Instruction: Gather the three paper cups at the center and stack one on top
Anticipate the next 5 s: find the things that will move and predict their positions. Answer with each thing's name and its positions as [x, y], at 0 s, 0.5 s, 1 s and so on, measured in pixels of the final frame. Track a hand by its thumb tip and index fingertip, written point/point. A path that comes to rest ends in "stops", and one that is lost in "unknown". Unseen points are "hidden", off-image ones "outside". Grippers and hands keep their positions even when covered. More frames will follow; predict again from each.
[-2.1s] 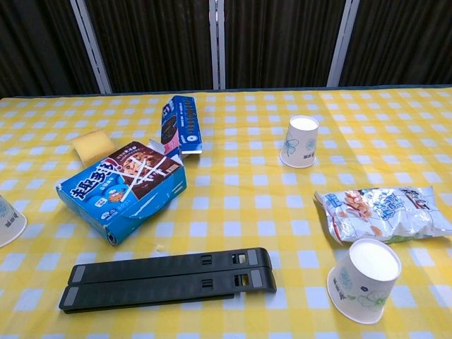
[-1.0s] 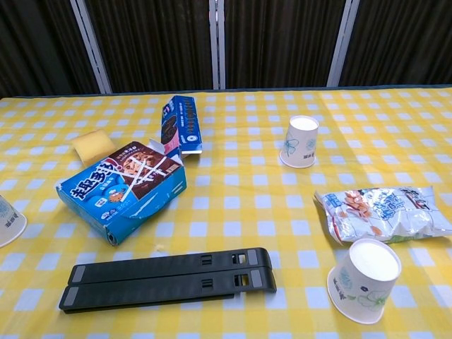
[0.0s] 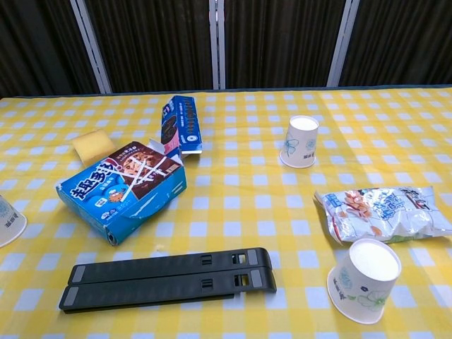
paper cup with black line: [3, 220] [2, 216] [30, 183] [131, 140] [188, 152] [217, 176] [210, 190] stops
left robot hand: outside outside [19, 188]/[31, 152] [113, 140]/[138, 108] [173, 150]/[197, 122] [205, 173]/[229, 145] [194, 187]/[224, 149] [160, 180]/[194, 115] [61, 143]/[93, 59] outside outside

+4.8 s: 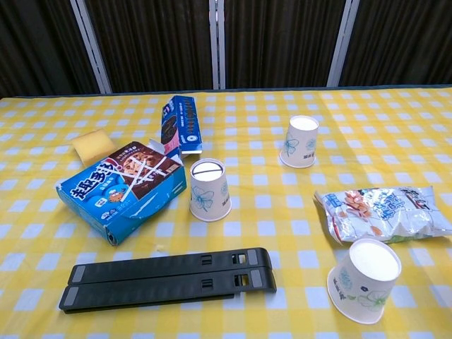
paper cup with green flower: [363, 281] [363, 281] [363, 281] [363, 281] [362, 281] [359, 261] [349, 195] [321, 170] [290, 182] [268, 189] [263, 192]
right robot hand: outside [451, 282]/[391, 218] [434, 289]/[368, 223] [411, 300]/[346, 231] [393, 293]/[344, 243] [379, 268]/[341, 232] [366, 197]/[333, 166] [332, 169]/[306, 143] [297, 183]/[275, 158] [272, 189]/[254, 165] [266, 192]/[249, 170]

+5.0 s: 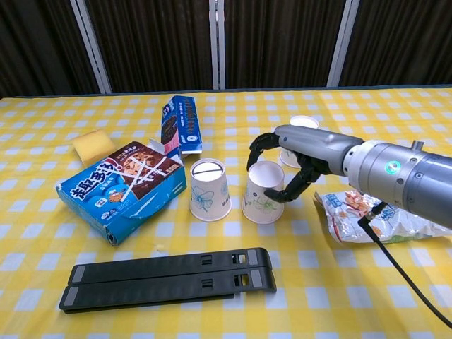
paper cup with blue flower: [300, 142] [300, 142] [300, 142] [300, 142] [300, 142] [300, 142] [299, 141] [295, 129] [277, 109] [257, 126] [254, 137]
right robot hand: [266, 192]/[249, 170] [270, 195]/[248, 152] [298, 160]/[273, 108] [327, 134]/[306, 90] [331, 133]/[314, 102] [317, 137]/[300, 111] [311, 139]/[296, 116] [307, 125]/[292, 102] [295, 105]/[272, 74] [275, 122]/[249, 88] [270, 133]/[246, 100]

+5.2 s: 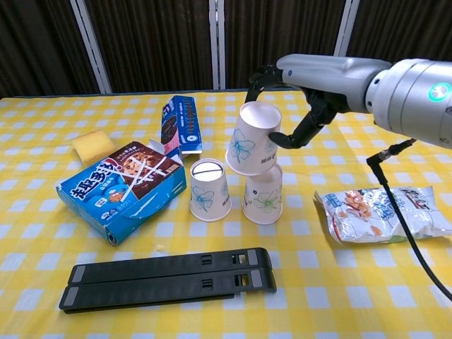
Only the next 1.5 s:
paper cup with blue flower: [254, 139] [246, 145] [241, 149] [238, 151]
right robot hand: [270, 136]/[246, 104] [262, 142]/[239, 110] [257, 147]/[234, 114] [259, 150]/[233, 100]

